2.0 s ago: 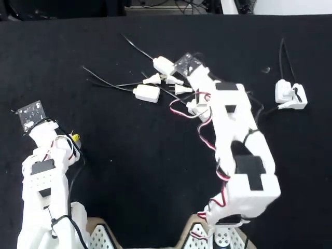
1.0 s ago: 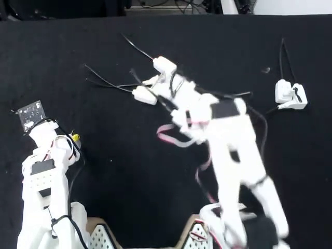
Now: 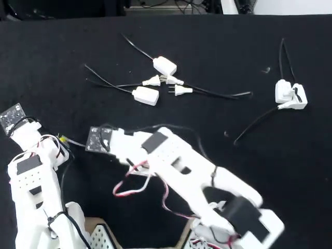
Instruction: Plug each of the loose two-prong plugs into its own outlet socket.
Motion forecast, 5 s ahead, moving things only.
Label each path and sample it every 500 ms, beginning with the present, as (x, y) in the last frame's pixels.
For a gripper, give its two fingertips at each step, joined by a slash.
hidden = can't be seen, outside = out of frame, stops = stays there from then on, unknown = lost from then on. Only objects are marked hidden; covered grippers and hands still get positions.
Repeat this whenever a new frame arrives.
white two-prong plug with black cord: (175, 80) (175, 80) (175, 80) (175, 80) (175, 80) (175, 80) (178, 78) (186, 76) (192, 79) (190, 79) (185, 82)
left gripper: (64, 139)/(62, 143) (64, 140)/(62, 144) (69, 139)/(67, 143) stops
right gripper: (132, 163)/(136, 146) (158, 119)/(167, 105) (209, 104)/(219, 92) (207, 94)/(217, 84) (207, 88)/(217, 79) (198, 90)/(206, 80) (196, 83)/(201, 75) (204, 72)/(209, 65) (210, 73)/(218, 64) (186, 89)/(195, 78) (181, 94)/(190, 79)

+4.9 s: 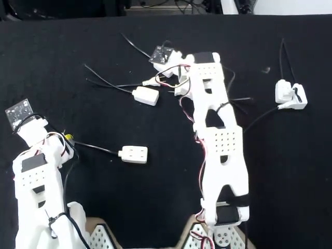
white two-prong plug with black cord: (186, 81) (184, 84) (201, 96) (207, 95) hidden hidden hidden hidden (206, 96) stops
white two-prong plug with black cord: (183, 90) (182, 92) (196, 103) (202, 102) (199, 101) (195, 102) (191, 103) (189, 114) (181, 136) (176, 146) (178, 145)
right gripper: (181, 93)/(190, 79) (181, 95)/(189, 81) (198, 102)/(204, 92) (203, 103)/(211, 93) (199, 104)/(207, 94) (194, 105)/(201, 97) (189, 106)/(195, 99) (187, 118)/(192, 111) (179, 139)/(184, 132) (175, 150)/(179, 143) (177, 149)/(182, 142)

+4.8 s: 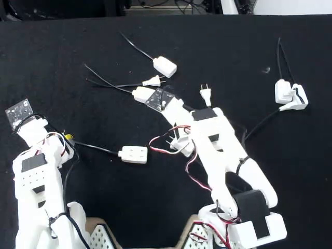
white two-prong plug with black cord: (178, 145) (179, 146) (178, 147) (178, 148) (179, 147) (180, 147) hidden (126, 126) (129, 127) (131, 131) (129, 136)
left gripper: (70, 137)/(68, 141) (70, 137)/(68, 141) (70, 137)/(68, 141) (70, 137)/(68, 141) (70, 137)/(68, 141) (70, 137)/(68, 141) (68, 126)/(65, 129) (112, 113)/(108, 115) (122, 121)/(118, 123) (124, 126)/(120, 128) (115, 128)/(111, 129)
right gripper: (177, 149)/(182, 142) (178, 150)/(182, 143) (177, 151)/(182, 144) (176, 152)/(181, 145) (178, 151)/(183, 145) (179, 151)/(184, 144) (144, 137)/(148, 131) (126, 130)/(130, 123) (128, 131)/(132, 125) (130, 135)/(134, 129) (128, 139)/(132, 133)

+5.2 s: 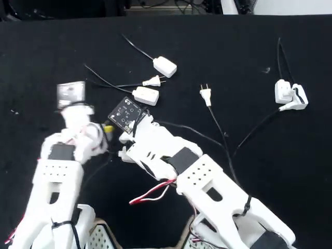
white outlet socket with black cord: (133, 155) hidden hidden (133, 155) (133, 155) (135, 142) (136, 132) (136, 129) (136, 126) stops
white two-prong plug with black cord: (128, 137) hidden hidden (185, 143) (209, 146) (209, 147) (208, 148) (206, 149) (202, 149) (188, 146) (177, 143)
left gripper: (111, 129)/(107, 130) (95, 143)/(91, 144) (94, 149)/(91, 150) (111, 162)/(108, 161) (133, 171)/(125, 163) (134, 156)/(125, 146) (130, 148)/(123, 139) (124, 149)/(116, 141) (116, 148)/(109, 140) (104, 138)/(99, 134) (97, 128)/(93, 129)
right gripper: (128, 141)/(132, 135) (133, 163)/(136, 156) (146, 158)/(150, 151) (183, 147)/(188, 140) (206, 149)/(212, 143) (207, 151)/(212, 145) (206, 152)/(211, 145) (204, 153)/(209, 146) (200, 153)/(205, 147) (186, 150)/(191, 144) (172, 143)/(176, 136)

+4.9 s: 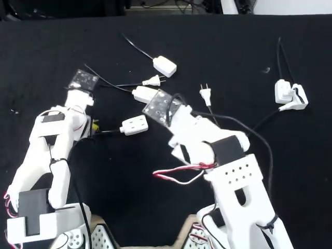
white two-prong plug with black cord: (177, 143) hidden (149, 122) (144, 123) (141, 121) (139, 117) (137, 113) (134, 111) (130, 109) (132, 111) (131, 128)
left gripper: (96, 127)/(92, 128) (98, 130)/(94, 132) (95, 131)/(91, 134) (88, 123)/(84, 127) (85, 120)/(81, 124) stops
right gripper: (175, 146)/(180, 140) (159, 129)/(162, 121) (149, 126)/(150, 119) (145, 127)/(145, 120) (143, 125)/(142, 117) (141, 120)/(140, 113) (139, 117)/(138, 110) (135, 115)/(135, 108) (131, 113)/(132, 106) (132, 115)/(134, 107) (131, 132)/(134, 125)

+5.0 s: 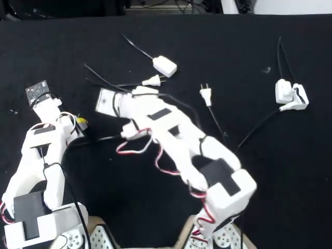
white outlet socket with black cord: (135, 131) (139, 138) (141, 141) stops
white two-prong plug with black cord: (131, 128) (137, 136) (139, 139) stops
left gripper: (85, 121)/(81, 125) (85, 121)/(81, 125) (90, 119)/(85, 122) (106, 116)/(102, 117) (115, 118)/(110, 118) (111, 125)/(107, 126) (104, 132)/(100, 133) (99, 136)/(95, 137) stops
right gripper: (131, 132)/(134, 125) (137, 139)/(139, 131) (140, 135)/(134, 123) (137, 132)/(128, 118) (134, 141)/(129, 130) (142, 146)/(138, 135) (151, 142)/(147, 130) (150, 135)/(148, 125) (149, 134)/(147, 125) (149, 136)/(146, 127) (148, 138)/(145, 129)

